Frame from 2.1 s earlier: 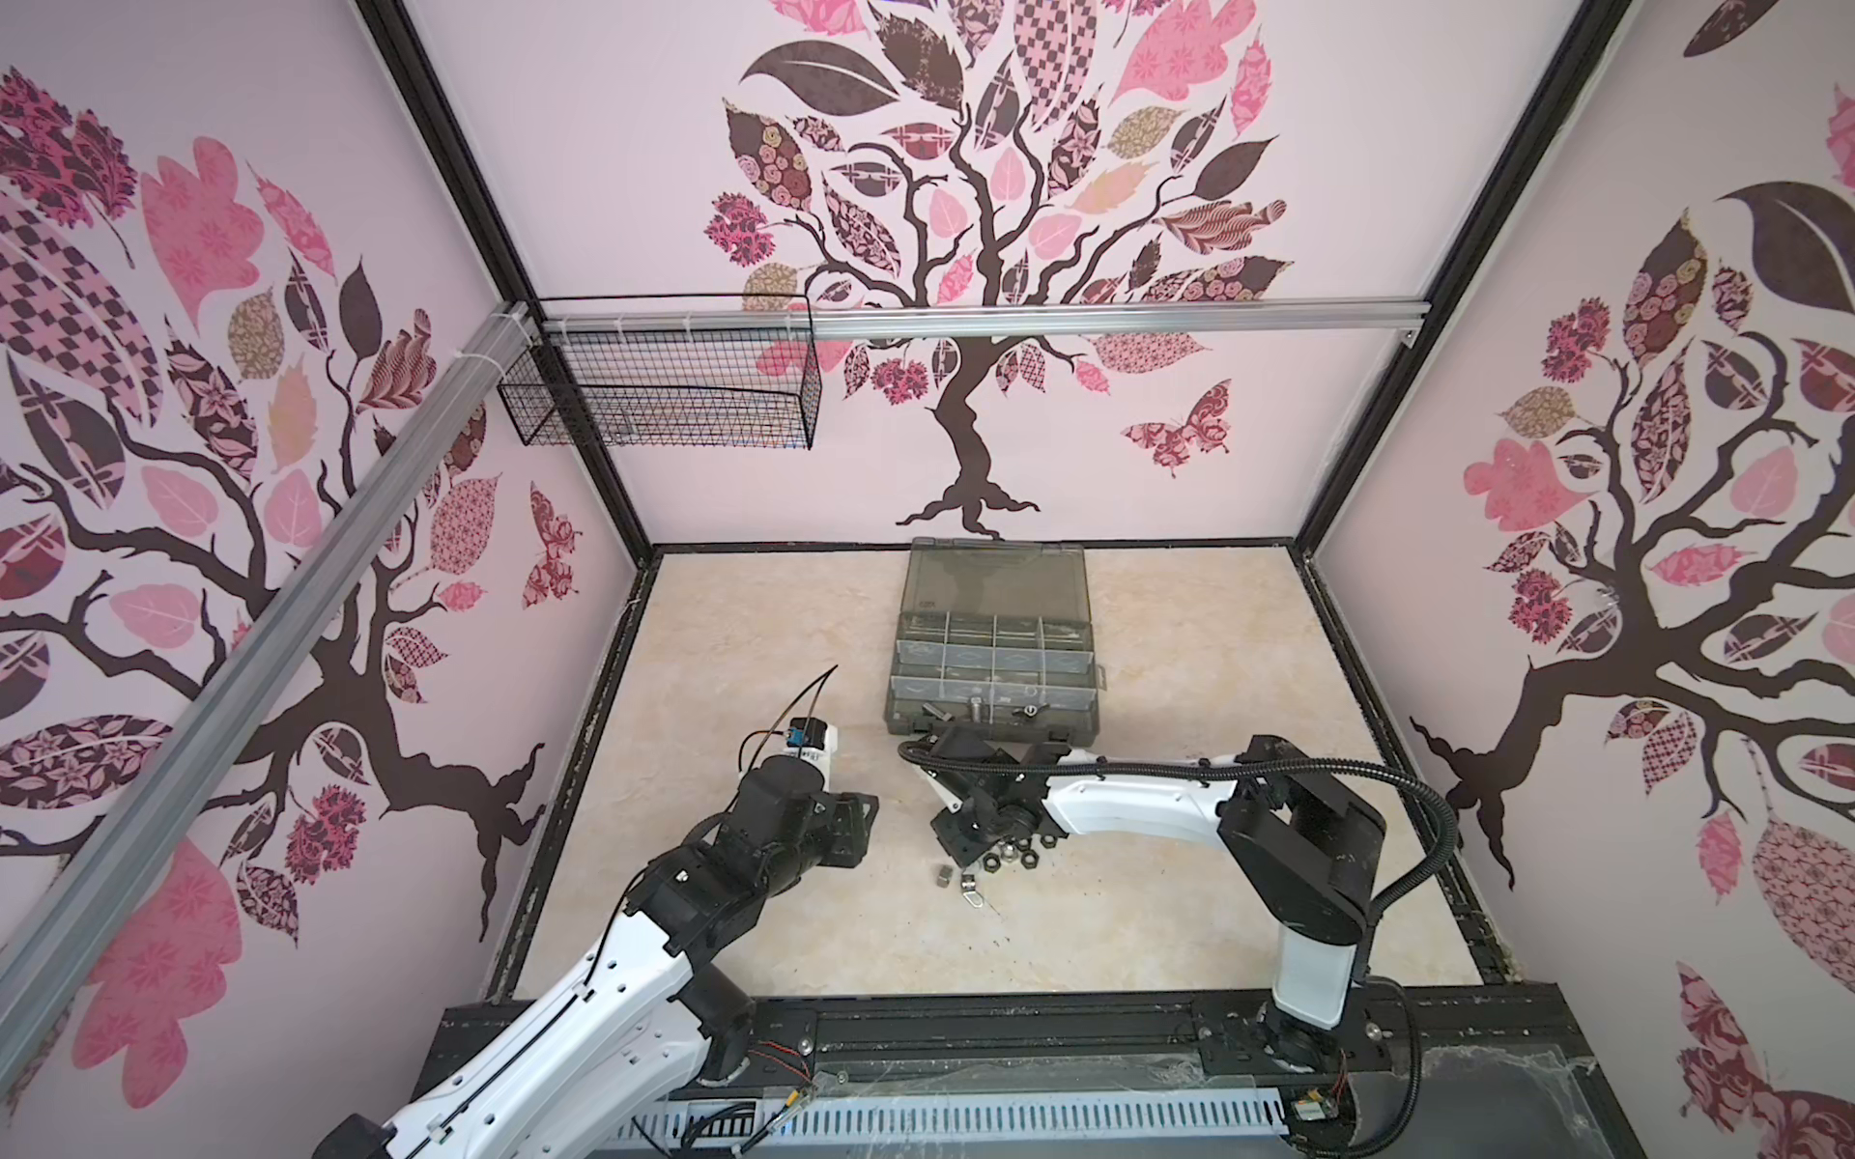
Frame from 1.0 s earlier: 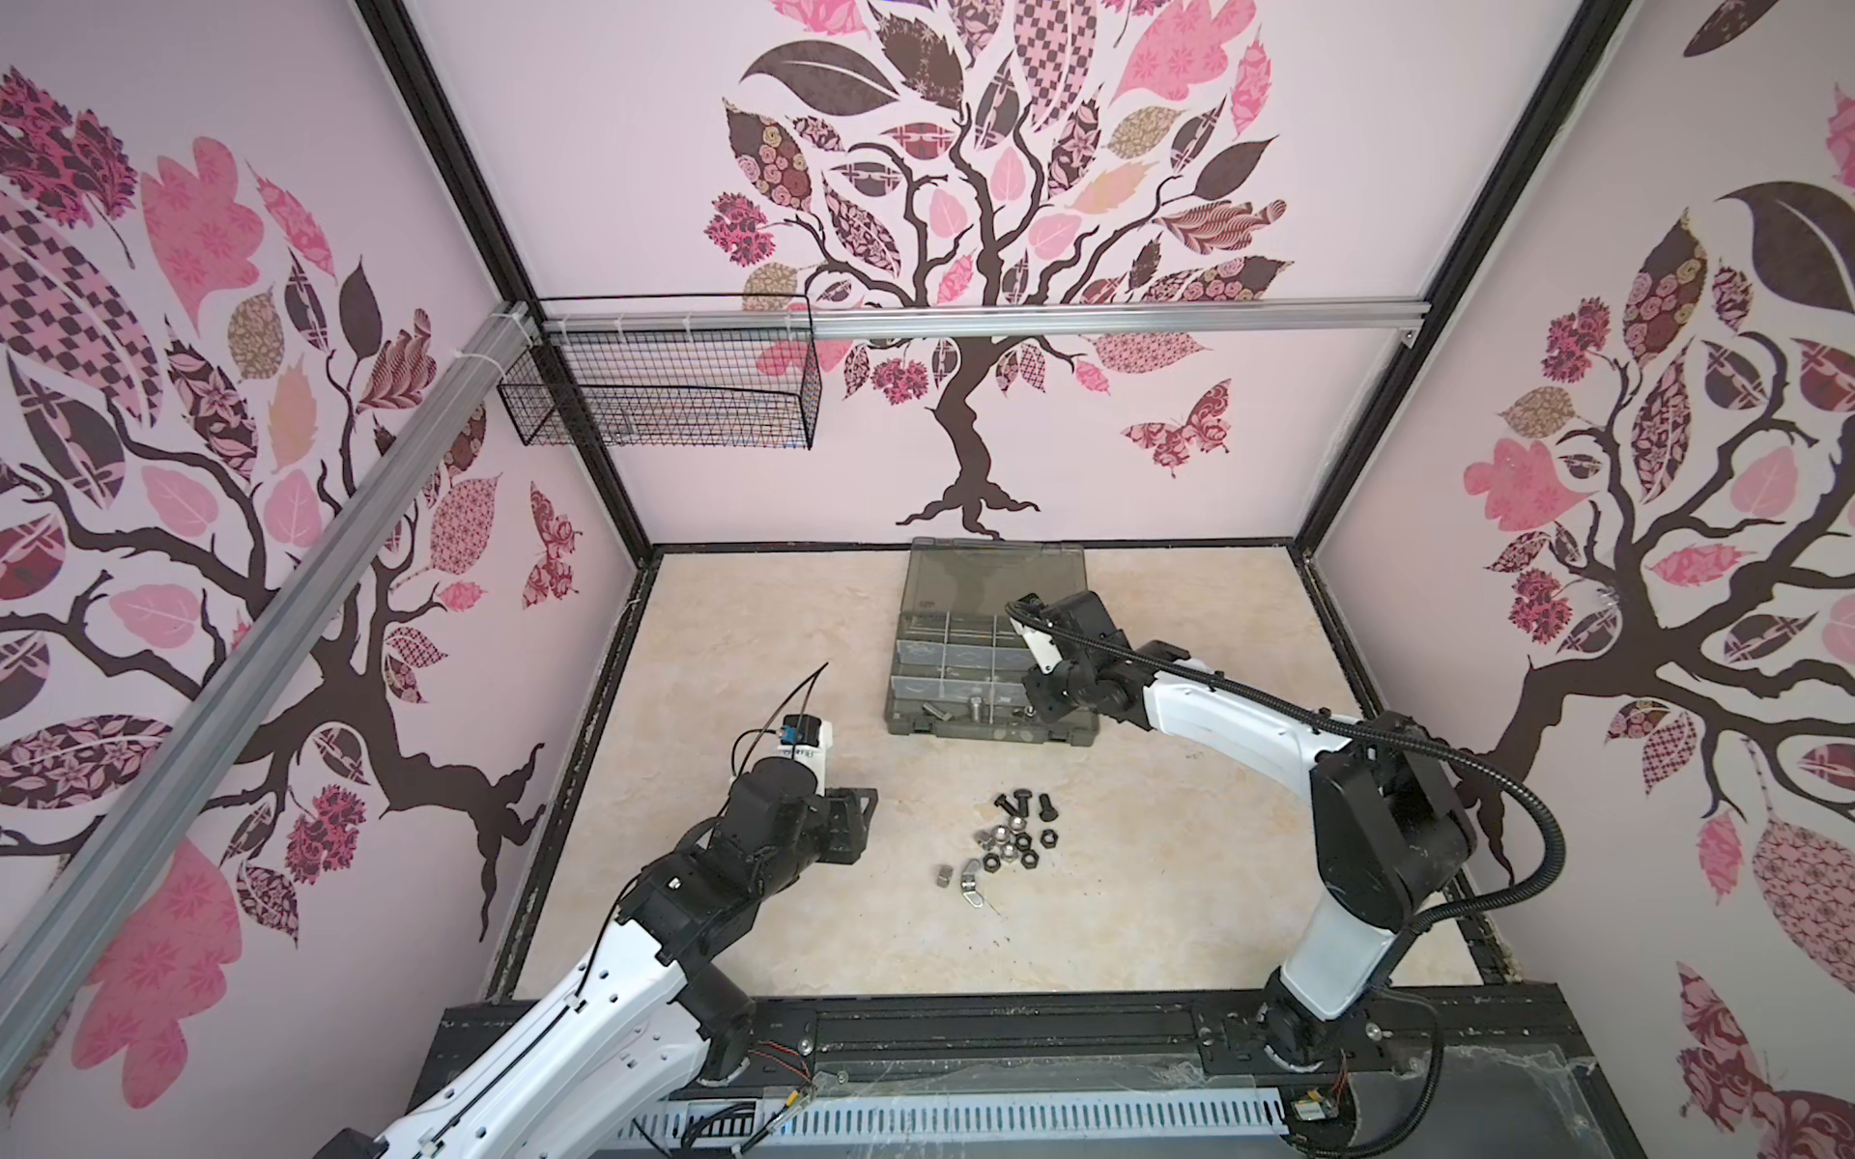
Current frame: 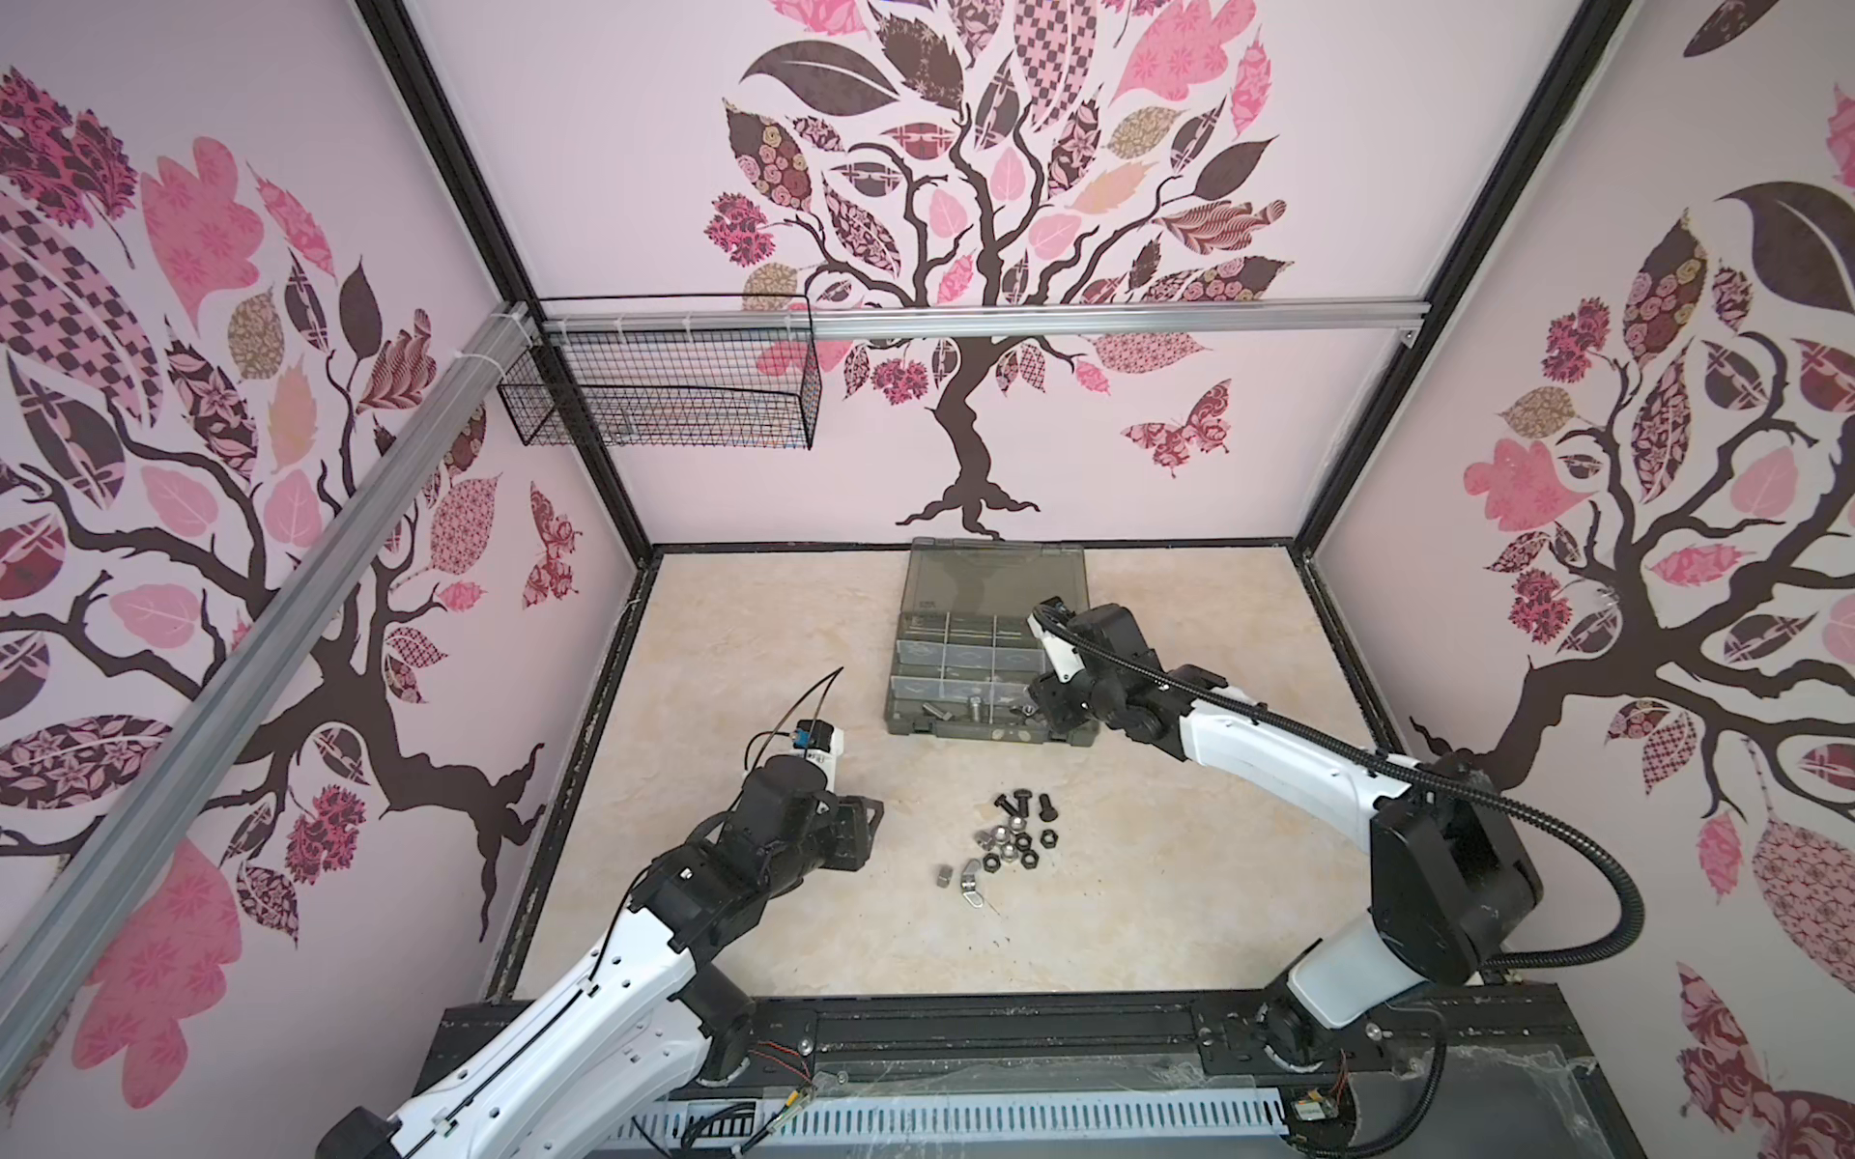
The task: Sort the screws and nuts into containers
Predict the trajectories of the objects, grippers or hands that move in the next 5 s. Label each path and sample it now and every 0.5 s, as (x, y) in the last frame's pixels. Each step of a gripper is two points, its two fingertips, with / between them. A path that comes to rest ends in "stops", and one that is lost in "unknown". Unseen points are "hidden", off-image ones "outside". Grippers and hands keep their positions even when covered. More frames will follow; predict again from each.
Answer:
silver bolt: (968, 875) (968, 875) (968, 875) hidden hidden hidden hidden hidden hidden (1058, 713) (1058, 713)
robot's left gripper: (852, 807)/(882, 809) (865, 824)/(894, 829) (925, 843)/(950, 859) (969, 861)/(995, 876) (958, 872)/(983, 884) (968, 875)/(984, 883) (982, 837)/(994, 844) (1047, 683)/(1056, 690) (1045, 686)/(1066, 705) (1000, 678)/(1028, 695) (900, 757)/(934, 769)
robot's right gripper: (1029, 692)/(1055, 680) (1029, 704)/(1055, 693) (1067, 715)/(1097, 708) (1093, 735)/(1123, 731) (1091, 742)/(1121, 737) (1092, 743)/(1122, 739) (1104, 734)/(1135, 730) (1123, 726)/(1156, 723) (1128, 732)/(1161, 729) (1127, 732)/(1160, 729) (1105, 739)/(1135, 735)

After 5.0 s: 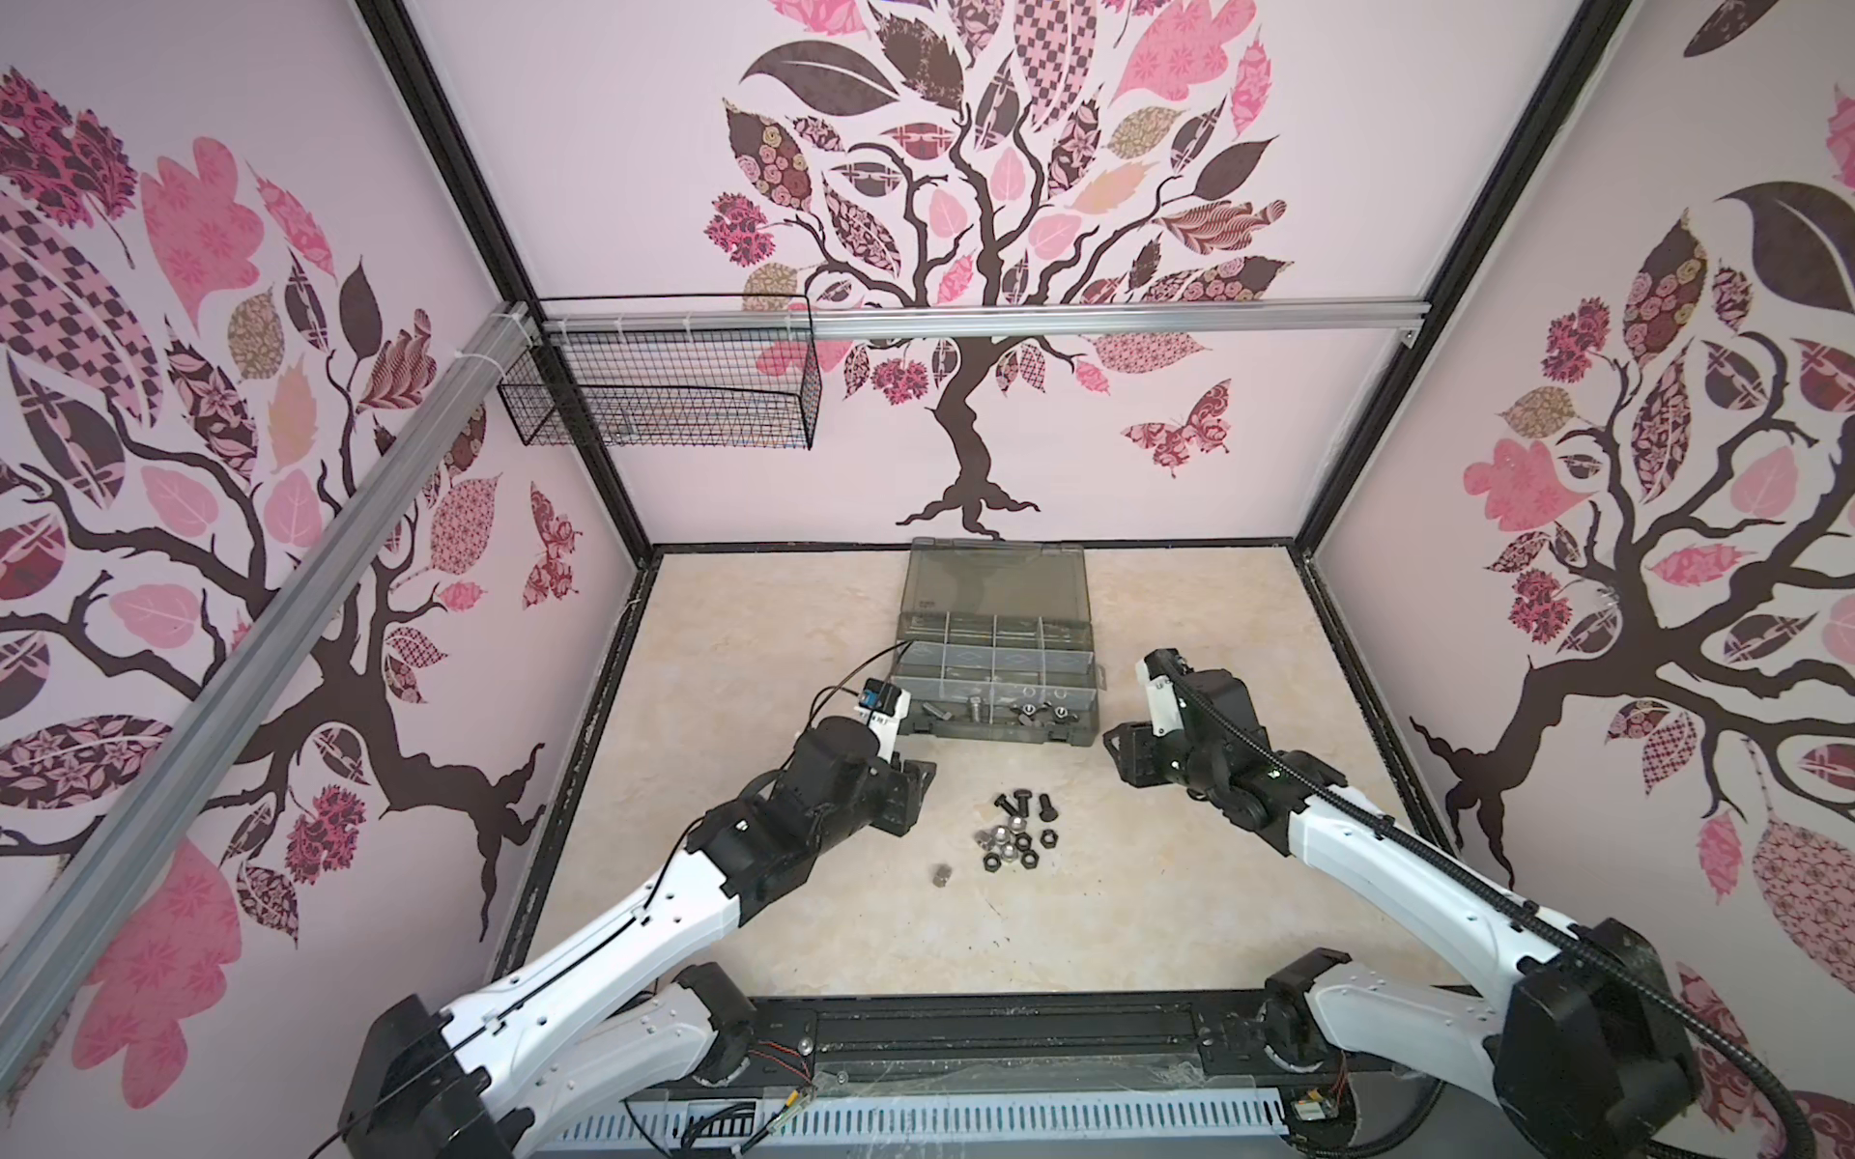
robot's left gripper: (900, 757)/(934, 769) (875, 773)/(917, 784) (868, 779)/(911, 790) (869, 780)/(914, 791) (869, 780)/(914, 789) (862, 792)/(907, 797) stops
robot's right gripper: (1105, 739)/(1135, 735) (1088, 747)/(1117, 742) (1075, 758)/(1103, 752) (1059, 774)/(1086, 766) (1051, 788)/(1078, 779) (1036, 805)/(1064, 793) (1042, 805)/(1070, 792) (1040, 794)/(1062, 783) (1042, 808)/(1057, 801) (1042, 809)/(1064, 797) (1048, 816)/(1072, 809)

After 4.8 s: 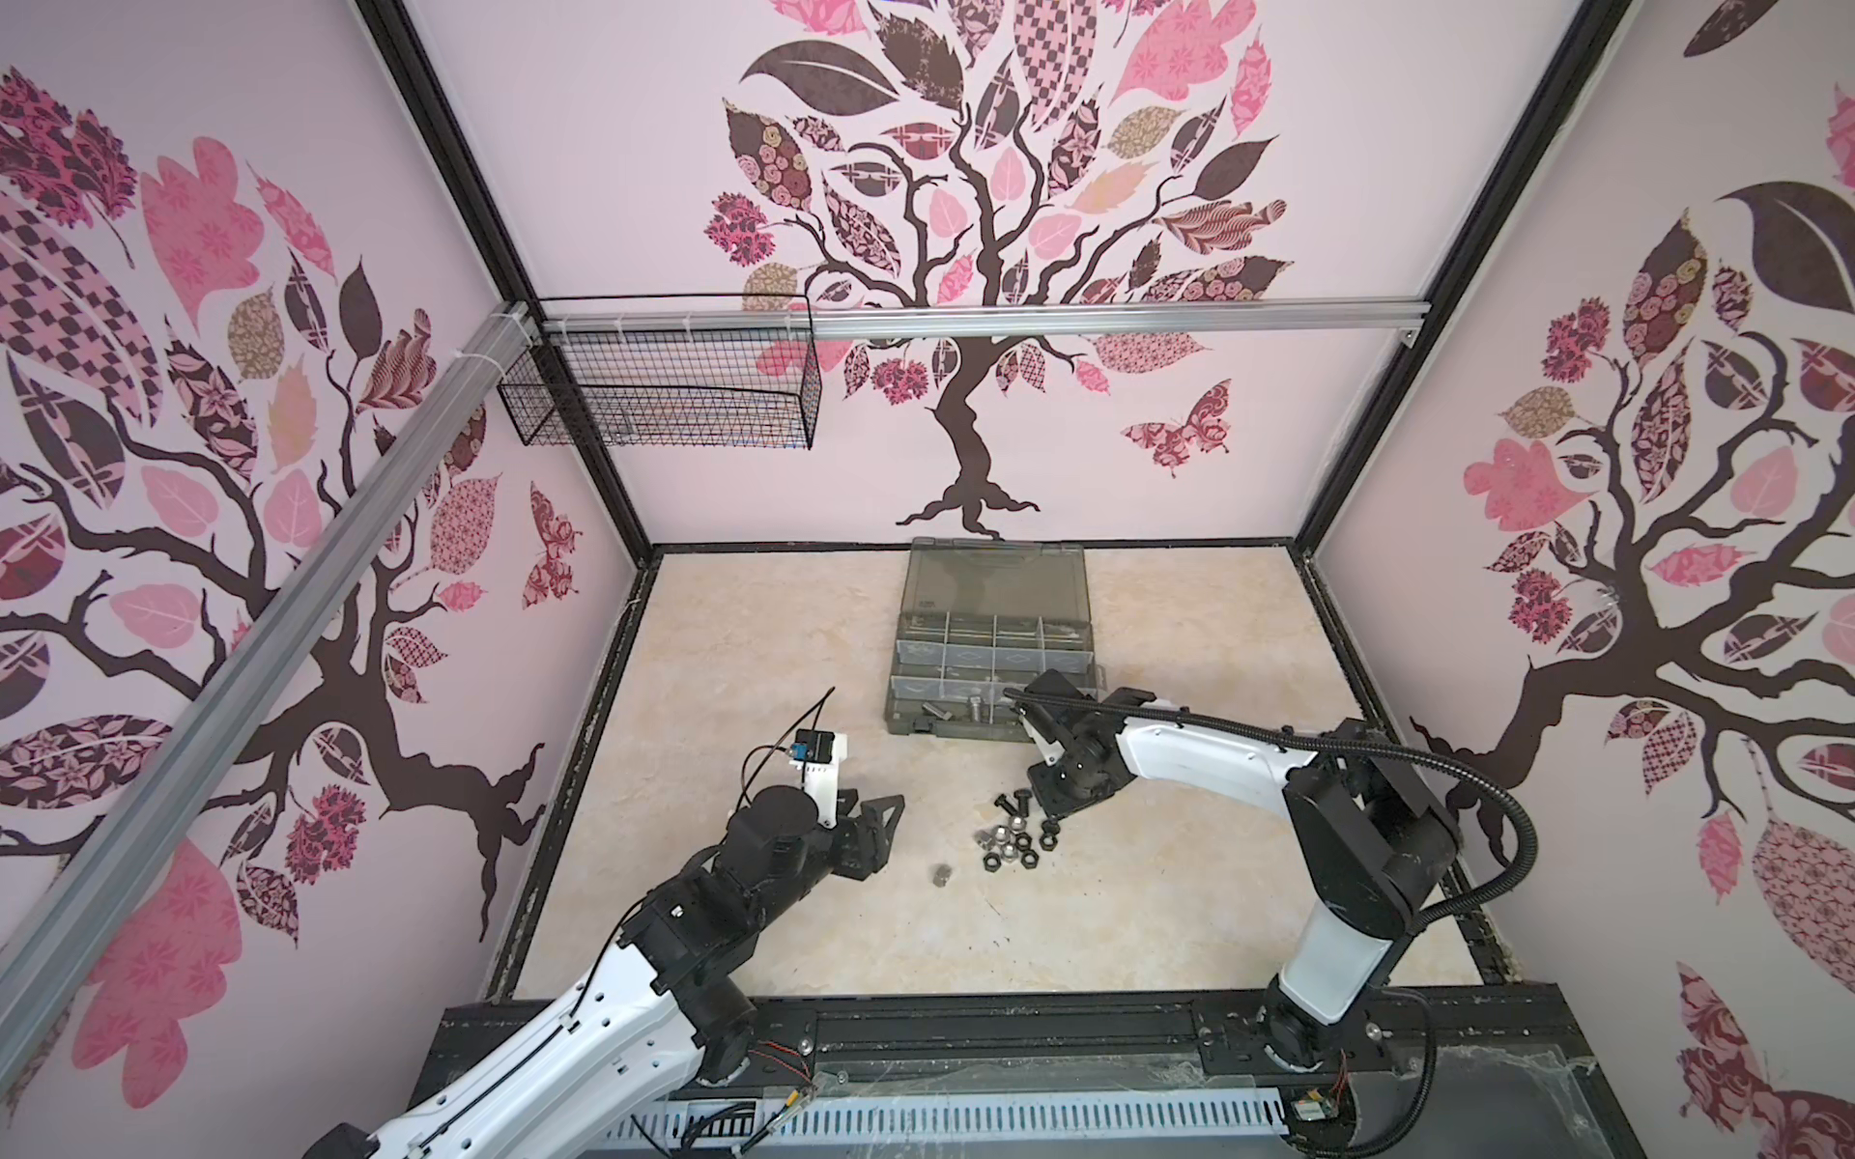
black bolt: (1046, 808) (1049, 820) (1053, 824) hidden hidden hidden hidden hidden hidden (1067, 672) (1067, 672)
robot's left gripper: (859, 795)/(902, 803) (863, 796)/(906, 805) (863, 797)/(906, 806) (864, 799)/(908, 808) (865, 800)/(908, 809) (865, 801)/(909, 810) (864, 800)/(908, 809) (864, 800)/(907, 807) (869, 813)/(910, 819) (941, 784)/(977, 797) (1016, 783)/(1041, 797)
robot's right gripper: (1045, 806)/(1071, 795) (1048, 823)/(1066, 818) (1051, 809)/(1081, 799) (1048, 834)/(1079, 817) (1045, 836)/(1072, 820) (1046, 830)/(1066, 819) (1041, 671)/(1064, 665) (1049, 664)/(1071, 659) (1053, 661)/(1085, 655) (1099, 717)/(1135, 714) (1120, 759)/(1158, 758)

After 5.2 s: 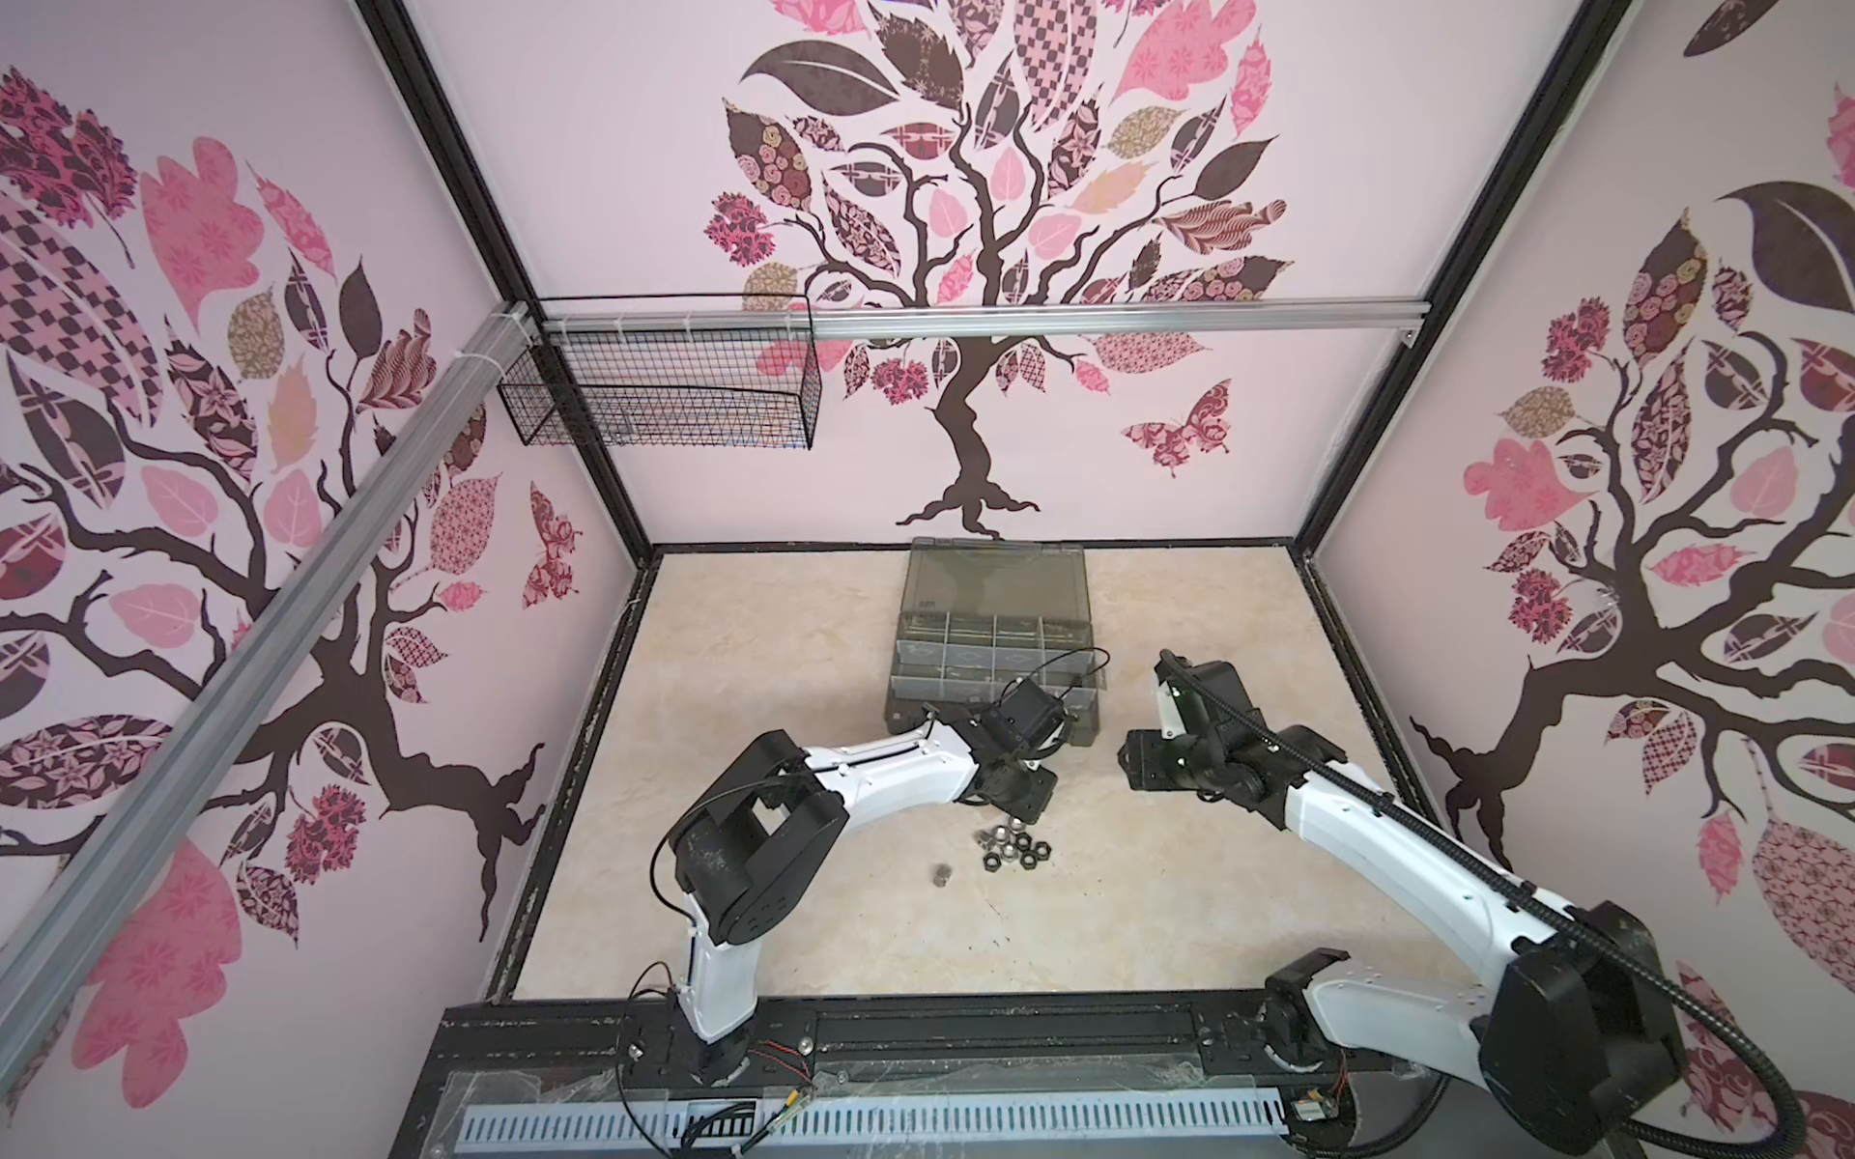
robot's left gripper: (1016, 787)/(1040, 800) (1017, 794)/(1038, 805) (1026, 785)/(1038, 792) (1057, 623)/(1070, 627) (1060, 649)/(1079, 655) (1031, 635)/(1062, 643) (910, 722)/(944, 728) (862, 775)/(896, 778) (856, 794)/(890, 796) stops
robot's right gripper: (1120, 757)/(1158, 757) (1120, 756)/(1158, 756) (1122, 755)/(1160, 755) (1132, 754)/(1171, 755) (1134, 756)/(1172, 757) (1131, 749)/(1169, 749) (1071, 757)/(1105, 751) (1010, 787)/(1039, 773) (1011, 810)/(1032, 797) (1001, 811)/(1015, 801) (1000, 802)/(1006, 798)

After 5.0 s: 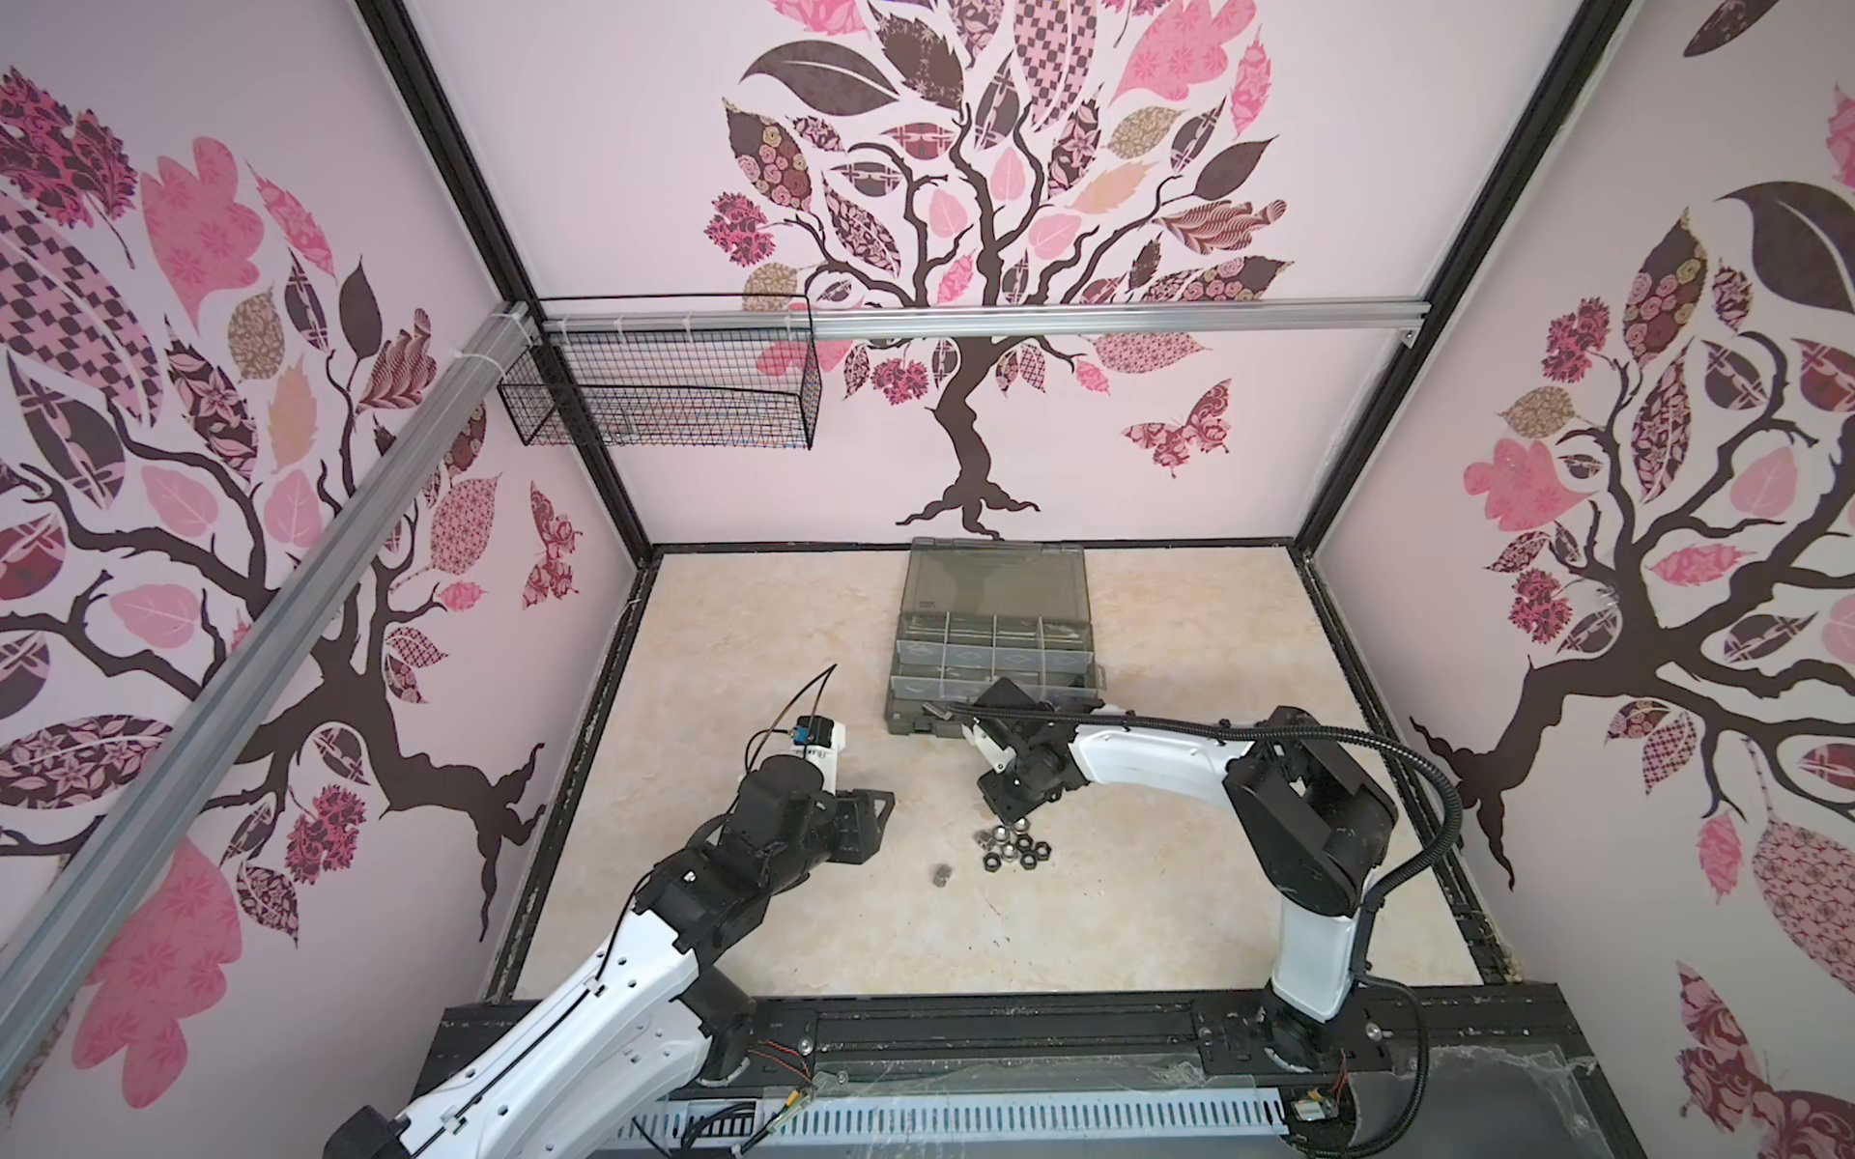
robot's left gripper: (859, 799)/(893, 800) (858, 797)/(892, 798) (857, 798)/(890, 800) (857, 800)/(891, 801) (869, 813)/(901, 816) (903, 864)/(933, 875) (935, 872)/(957, 883) (963, 856)/(971, 860) (1001, 701)/(1009, 703) (1019, 646)/(1026, 647) (1011, 650)/(1032, 654)
robot's right gripper: (1000, 802)/(1006, 798) (1048, 661)/(1055, 660) (1061, 668)/(1077, 666) (1059, 661)/(1081, 658) (1087, 727)/(1111, 723) (1094, 764)/(1119, 762) (1095, 769)/(1120, 767) stops

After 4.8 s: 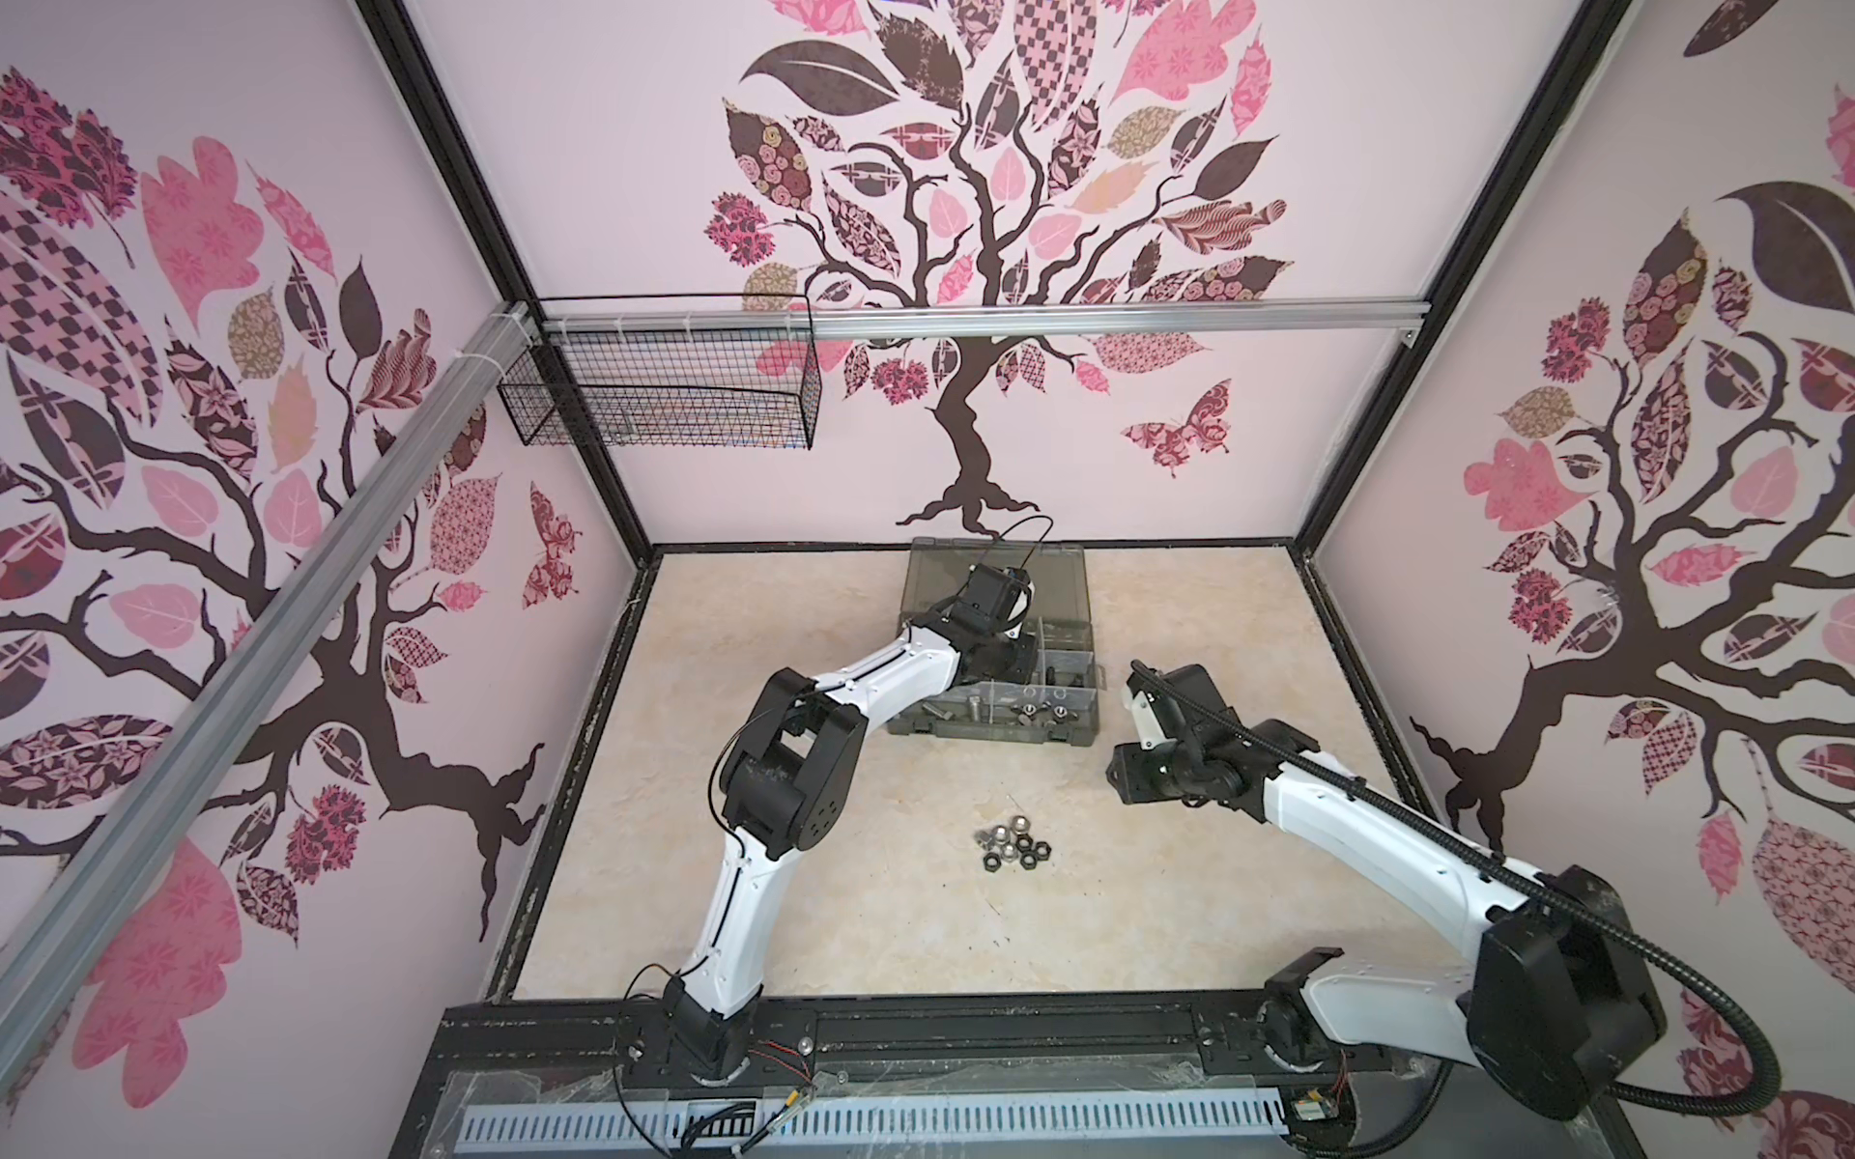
robot's left gripper: (1012, 653)/(1031, 656) (989, 639)/(1012, 643) (887, 708)/(914, 712) (837, 779)/(865, 780) (837, 794)/(864, 794) (837, 798)/(864, 799) stops
robot's right gripper: (1108, 776)/(1133, 774) (1101, 760)/(1127, 756) (1045, 783)/(1068, 773) (973, 827)/(993, 811) (975, 838)/(991, 824) (973, 844)/(983, 835) (971, 842)/(979, 835) (973, 846)/(982, 838) (970, 803)/(977, 797) (1018, 632)/(1026, 630) (1009, 654)/(1027, 651)

